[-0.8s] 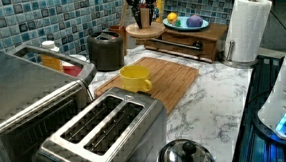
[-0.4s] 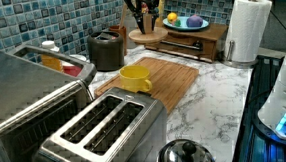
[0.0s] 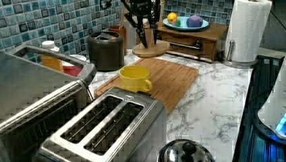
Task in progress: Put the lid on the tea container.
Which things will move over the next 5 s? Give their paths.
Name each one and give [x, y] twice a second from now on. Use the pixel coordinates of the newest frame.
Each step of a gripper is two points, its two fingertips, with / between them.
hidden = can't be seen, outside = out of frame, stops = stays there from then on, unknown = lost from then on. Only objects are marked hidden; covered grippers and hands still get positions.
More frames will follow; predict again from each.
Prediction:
round wooden lid with handle: [151, 47] [146, 51] [139, 43] [131, 29] [117, 17] [105, 10] [105, 18] [105, 24] [105, 30] [105, 33] [105, 33]
black robot gripper: [146, 47]/[155, 44] [141, 52]/[151, 49] [135, 42]/[144, 41] [126, 28]/[136, 27] [113, 16]/[123, 15] [101, 9]/[110, 8] [101, 17]/[110, 16] [101, 23]/[110, 22] [101, 30]/[109, 29] [98, 24]/[115, 22] [96, 21]/[115, 19]

